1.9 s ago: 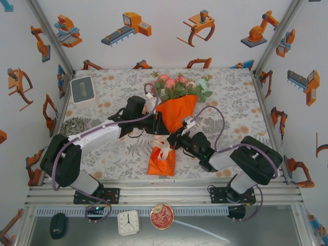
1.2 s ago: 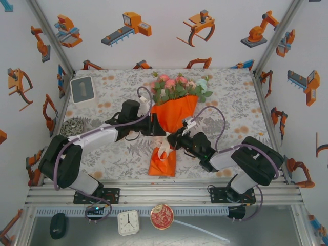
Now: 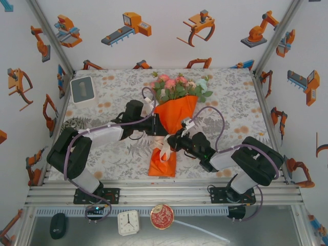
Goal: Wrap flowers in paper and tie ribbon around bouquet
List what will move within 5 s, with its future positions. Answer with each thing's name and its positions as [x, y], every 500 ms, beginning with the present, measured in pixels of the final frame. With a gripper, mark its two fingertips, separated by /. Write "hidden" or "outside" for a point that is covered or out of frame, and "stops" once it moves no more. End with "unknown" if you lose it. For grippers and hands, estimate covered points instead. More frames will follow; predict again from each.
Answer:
robot's left gripper: [167, 127]/[169, 127] [169, 128]/[170, 128] [166, 136]/[171, 137] [165, 135]/[170, 137] [161, 132]/[165, 134] [166, 136]/[171, 138] [169, 138]/[171, 139] [169, 135]/[169, 135] stops
robot's right gripper: [168, 131]/[168, 131] [167, 133]/[169, 132] [169, 132]/[170, 132] [168, 132]/[169, 132] [170, 138]/[170, 138] [170, 138]/[170, 138] [170, 139]/[172, 138] [172, 143]/[176, 140] [178, 129]/[181, 128] [174, 138]/[177, 137] [175, 135]/[178, 133]

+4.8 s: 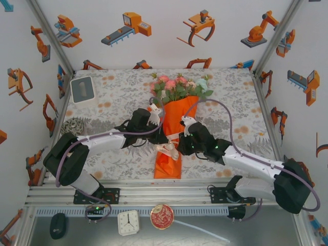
robot's left gripper: [169, 133]/[169, 133] [169, 133]/[169, 133] [169, 133]/[169, 133] [164, 130]/[169, 133] [165, 134]/[171, 136] [168, 142]/[178, 140] [159, 134]/[159, 134] [139, 137]/[139, 137] [135, 138]/[135, 138] [135, 139]/[135, 139] [120, 126]/[134, 122]
robot's right gripper: [176, 141]/[179, 140] [168, 132]/[172, 130] [166, 136]/[170, 133] [167, 131]/[167, 131] [169, 127]/[169, 127] [171, 126]/[171, 126] [177, 124]/[177, 124] [193, 134]/[193, 134] [201, 138]/[201, 138] [207, 139]/[207, 139] [210, 126]/[222, 129]

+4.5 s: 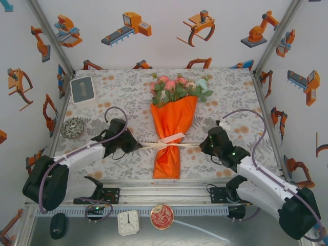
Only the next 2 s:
robot's left gripper: [135, 139]/[135, 139] [120, 126]/[133, 122] [77, 133]/[95, 127] [86, 117]/[104, 113] unknown
robot's right gripper: [207, 139]/[207, 139] [211, 126]/[223, 129] [228, 125]/[245, 130] [223, 116]/[240, 119] unknown

